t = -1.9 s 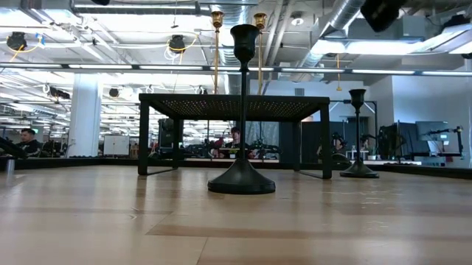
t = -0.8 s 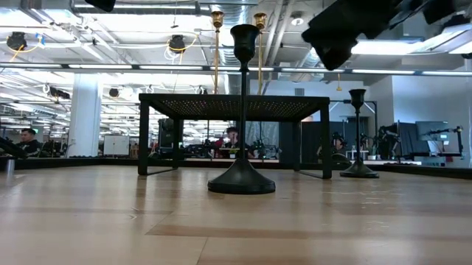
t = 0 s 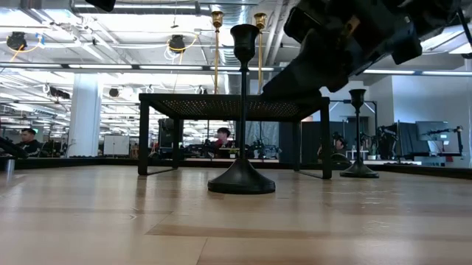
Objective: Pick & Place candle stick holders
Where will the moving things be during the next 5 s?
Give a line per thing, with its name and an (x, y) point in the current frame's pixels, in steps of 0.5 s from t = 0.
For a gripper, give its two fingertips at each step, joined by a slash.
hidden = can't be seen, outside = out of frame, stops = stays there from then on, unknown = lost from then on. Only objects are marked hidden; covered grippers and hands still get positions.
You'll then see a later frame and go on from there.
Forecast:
black candlestick holder: (243, 110) (243, 110) (250, 102) (277, 48) (285, 38) (288, 54) (291, 59) (292, 60) (293, 61) (290, 64) (284, 68)
robot's right gripper: (264, 91)/(261, 98) (242, 81)/(237, 98) (239, 75)/(238, 76) (269, 3)/(268, 4) (286, 4)/(286, 4) (286, 41)/(286, 41) (288, 47)/(288, 47) (289, 49)/(289, 49) (289, 51)/(289, 51) (288, 53)/(288, 53) (277, 58)/(277, 58)

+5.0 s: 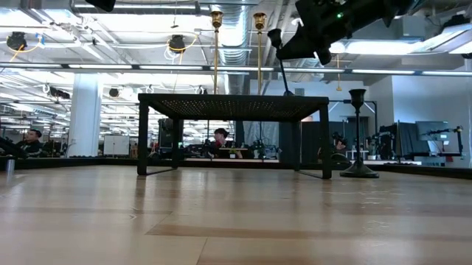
black candlestick holder: (358, 134) (358, 134) (358, 134) (358, 134) (358, 134) (358, 134) (358, 134) (358, 134) (358, 134) (358, 130) (345, 109)
robot's right gripper: (277, 58)/(277, 58) (277, 58)/(277, 59) (282, 70)/(282, 71) (286, 60)/(289, 63) (315, 41)/(317, 50) (365, 61)/(365, 69) (376, 102)/(377, 106) (364, 100)/(367, 104) (360, 121)/(369, 123) (348, 128)/(353, 127) (351, 90)/(351, 90)

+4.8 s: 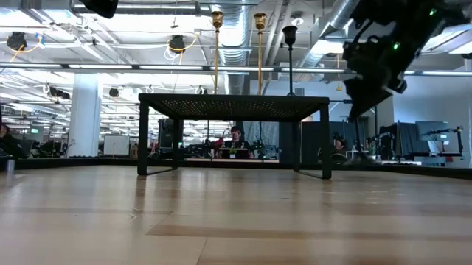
black candlestick holder: (357, 123) (328, 87) (299, 51) (268, 23) (232, 26) (215, 22) (209, 20) (205, 12) (186, 17) (177, 30) (184, 46)
robot's left gripper: outside outside outside outside outside outside outside outside outside (179, 2)/(179, 1) (193, 31)/(193, 30)
robot's right gripper: (351, 116)/(351, 116) (346, 34)/(346, 34) outside outside outside outside outside outside outside outside outside

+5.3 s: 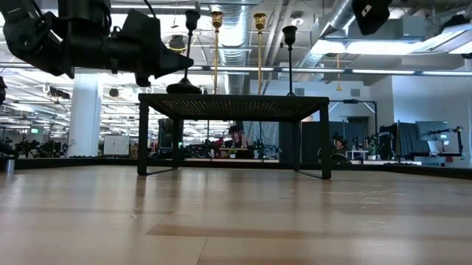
black candlestick holder: (188, 54) (190, 57) (191, 60) (192, 61) stops
robot's left gripper: (195, 40)/(196, 39) (198, 44)/(198, 44) (198, 47)/(198, 47) (201, 52)/(201, 51) (197, 56)/(200, 53) (196, 57)/(199, 53) (195, 57)/(200, 52) (193, 61)/(203, 48) (192, 52)/(203, 38) (186, 51)/(199, 40) (173, 17)/(183, 3)

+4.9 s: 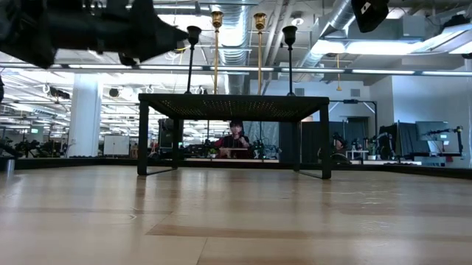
robot's left gripper: (179, 24)/(189, 11) outside outside outside outside outside outside outside outside outside outside

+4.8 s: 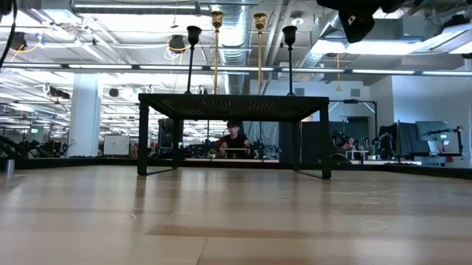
gold candlestick holder: hidden hidden hidden hidden hidden hidden hidden hidden (70, 208) (80, 200) (92, 190)

